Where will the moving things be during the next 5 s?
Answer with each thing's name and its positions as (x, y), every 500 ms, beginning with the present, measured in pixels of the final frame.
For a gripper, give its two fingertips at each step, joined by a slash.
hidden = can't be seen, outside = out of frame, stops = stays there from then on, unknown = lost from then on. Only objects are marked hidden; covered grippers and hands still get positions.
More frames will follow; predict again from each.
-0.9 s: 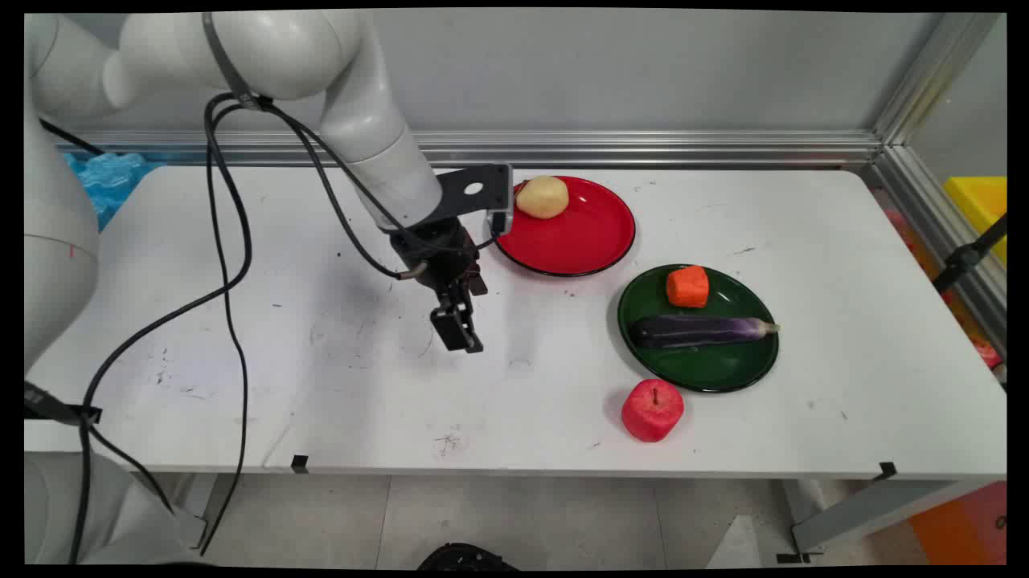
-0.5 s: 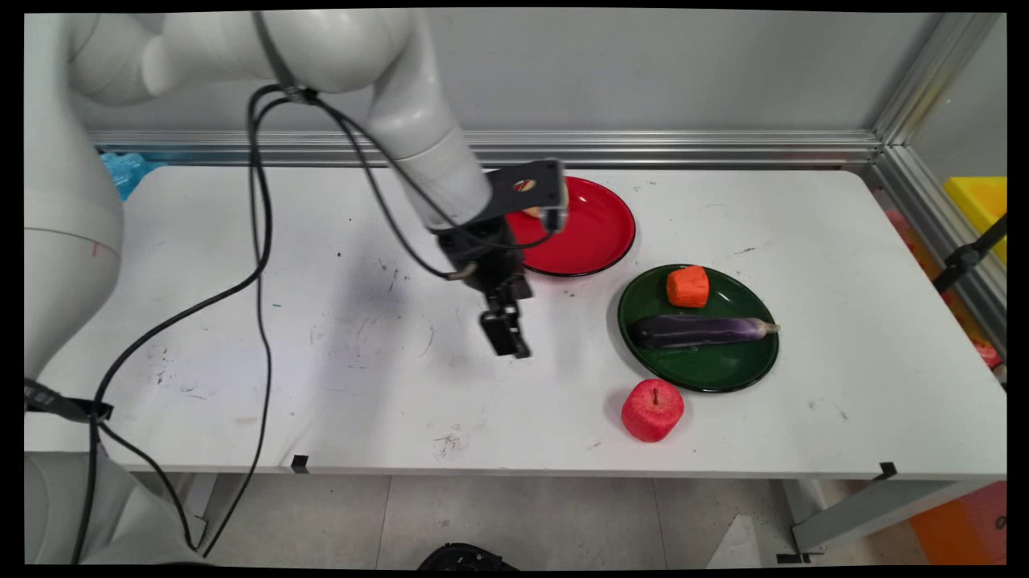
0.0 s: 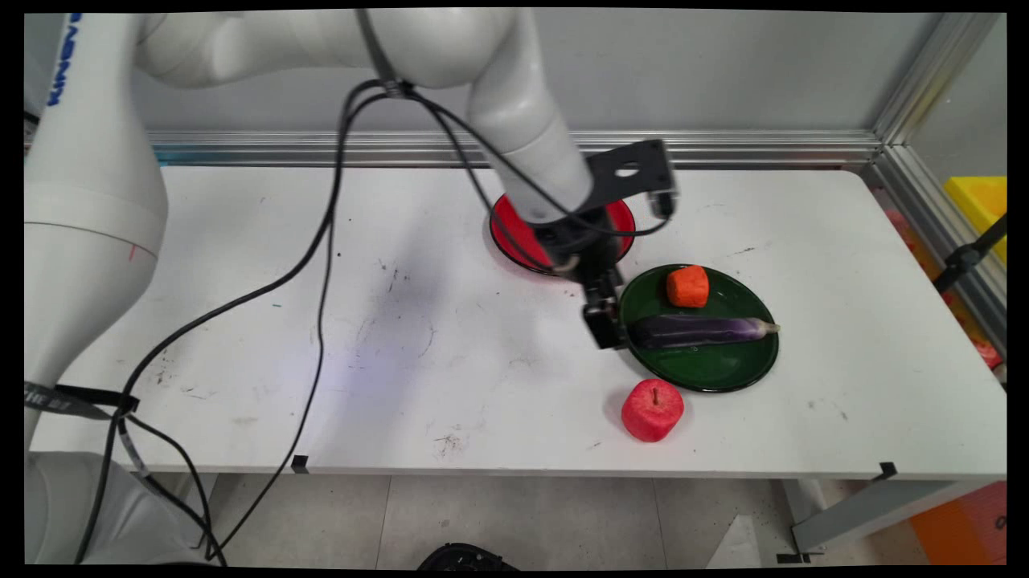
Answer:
purple eggplant: (701, 331) (701, 331) (701, 331) (701, 331) (701, 331) (701, 331) (704, 328) (712, 319) (693, 308) (634, 291) (575, 288)
black robot gripper: (617, 347)/(614, 287) (685, 353)/(677, 293) (705, 357)/(697, 299) (722, 362)/(712, 304) (732, 366)/(722, 308) (730, 364)/(722, 317) (732, 355)/(725, 321) (740, 338)/(734, 313) (720, 321)/(716, 302) (659, 304)/(656, 285) (599, 300)/(598, 281)

